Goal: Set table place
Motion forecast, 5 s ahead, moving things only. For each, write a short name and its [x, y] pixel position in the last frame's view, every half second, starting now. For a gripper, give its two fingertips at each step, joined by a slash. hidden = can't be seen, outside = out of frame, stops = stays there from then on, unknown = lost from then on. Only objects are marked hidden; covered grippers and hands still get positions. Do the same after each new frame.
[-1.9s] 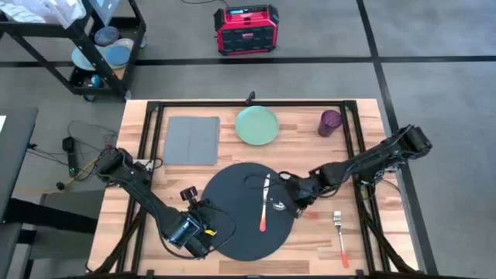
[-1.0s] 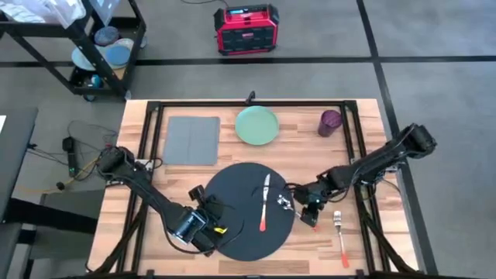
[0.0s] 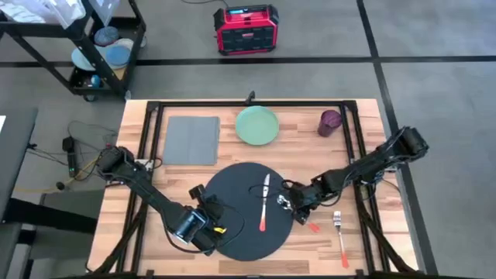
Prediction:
spoon with orange handle: [298, 213] [298, 213] [298, 213] [298, 213] [298, 213] [287, 211] [272, 205] [275, 206] [278, 206] [274, 207] [274, 202]
left gripper: [226, 204]/[229, 207] [226, 204]/[229, 207] [227, 203]/[230, 206] [227, 201]/[230, 205] [227, 201]/[230, 205] [227, 201]/[230, 204] [228, 201]/[231, 204] [231, 198]/[234, 201] stops
right gripper: [295, 216]/[303, 219] [293, 217]/[302, 218] [292, 218]/[301, 217] [293, 218]/[301, 216] [295, 216]/[299, 215] [284, 211]/[288, 210] [271, 201]/[272, 203] [274, 201]/[274, 205] [277, 202]/[277, 205] [273, 204]/[274, 207] [273, 199]/[273, 202]

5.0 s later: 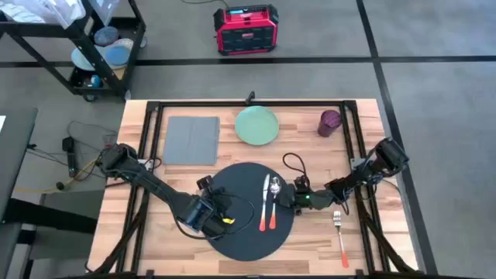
spoon with orange handle: [274, 202] [276, 205] [277, 201] [277, 201] [281, 204] [283, 212] [285, 219] stops
right gripper: [273, 199]/[273, 202] [275, 201]/[276, 205] [275, 195]/[277, 198] [277, 194]/[280, 199] [282, 200]/[286, 207] [285, 212]/[289, 219] [293, 236]/[298, 240] [289, 233]/[294, 237] [290, 241]/[295, 245] [302, 219]/[309, 226] [288, 198]/[298, 206]

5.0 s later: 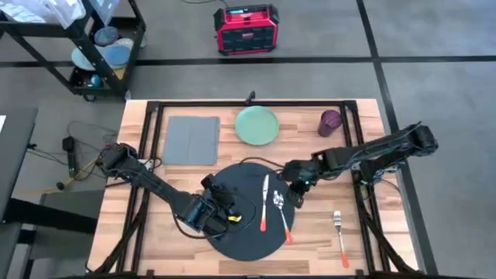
spoon with orange handle: [282, 217] [282, 217] [282, 217] [282, 217] [282, 217] [282, 217] [281, 216] [281, 215] [278, 209] stops
left gripper: [238, 196]/[241, 199] [238, 196]/[241, 199] [238, 196]/[241, 199] [238, 196]/[241, 199] [239, 193]/[242, 196] [239, 193]/[242, 196] [239, 193]/[242, 196] [239, 193]/[242, 196] [239, 193]/[242, 196] [236, 185]/[239, 188] [229, 164]/[231, 168]
right gripper: [288, 198]/[298, 206] [285, 191]/[295, 198] [280, 187]/[291, 190] [277, 193]/[290, 195] [275, 193]/[288, 195] [275, 193]/[287, 195] [276, 193]/[284, 193] [276, 192]/[282, 192] [276, 185]/[285, 186] [279, 179]/[290, 180] [283, 174]/[295, 172]

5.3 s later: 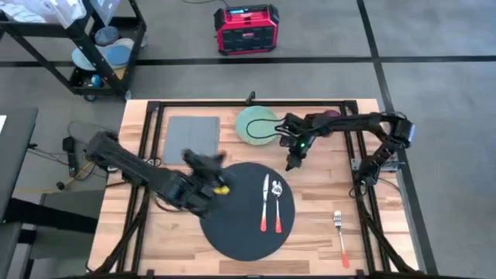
left gripper: [225, 152]/[227, 156] [198, 144]/[200, 147] [199, 154]/[203, 155] [196, 170]/[202, 170] [201, 169]/[209, 165] [207, 167]/[216, 161] [210, 167]/[219, 159] [212, 167]/[219, 160] [214, 167]/[219, 161] [215, 164]/[219, 161] [219, 166]/[222, 164]
right gripper: [286, 170]/[298, 167] [287, 159]/[313, 161] [309, 164]/[340, 165] [330, 172]/[362, 172] [334, 174]/[366, 175] [338, 176]/[370, 178] [340, 177]/[373, 180] [342, 179]/[374, 181] [344, 180]/[375, 182] stops

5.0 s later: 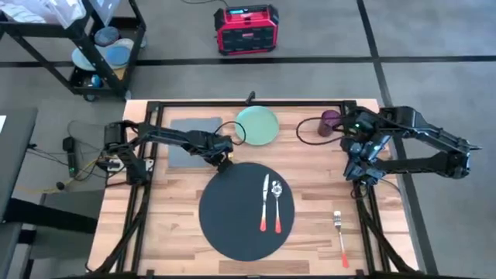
gray cloth napkin: [196, 143] [195, 144] [195, 146] [192, 144] [192, 144] [196, 148] [204, 152] [214, 163] [220, 172] [220, 172] [225, 175]
left gripper: [219, 166]/[222, 164] [215, 162]/[218, 162] [211, 158]/[213, 160] [203, 150]/[205, 152] [201, 146]/[204, 148] [207, 148]/[210, 151] [214, 150]/[217, 152] [230, 163]/[233, 165] [234, 172]/[236, 174] [233, 173]/[236, 176] [231, 183]/[241, 189]
right gripper: [346, 180]/[377, 183] [347, 180]/[377, 183] [347, 180]/[377, 183] [347, 180]/[377, 183] [346, 179]/[377, 183] [346, 178]/[377, 182] [345, 178]/[376, 182] [343, 177]/[375, 182] [342, 176]/[374, 182] [341, 175]/[374, 181] [334, 172]/[368, 177]

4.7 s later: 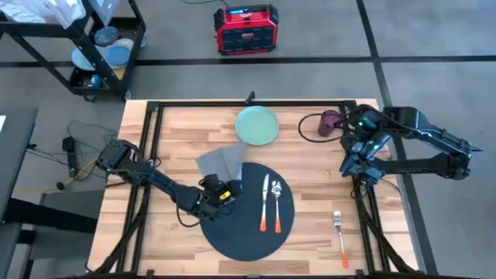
left gripper: [232, 181]/[240, 184] [231, 184]/[241, 192] [225, 180]/[235, 191] [205, 162]/[211, 167] [201, 169]/[206, 174] [197, 177]/[201, 182] [194, 181]/[197, 187] [193, 182]/[197, 188] [189, 180]/[192, 186] stops
right gripper: [341, 175]/[374, 181] [329, 170]/[364, 175] [298, 164]/[333, 167] [266, 170]/[293, 173] [263, 166]/[284, 170] [261, 162]/[275, 167] [252, 157]/[264, 162] [242, 154]/[253, 160] [240, 157]/[250, 164] [243, 161]/[253, 168] [242, 163]/[252, 170]

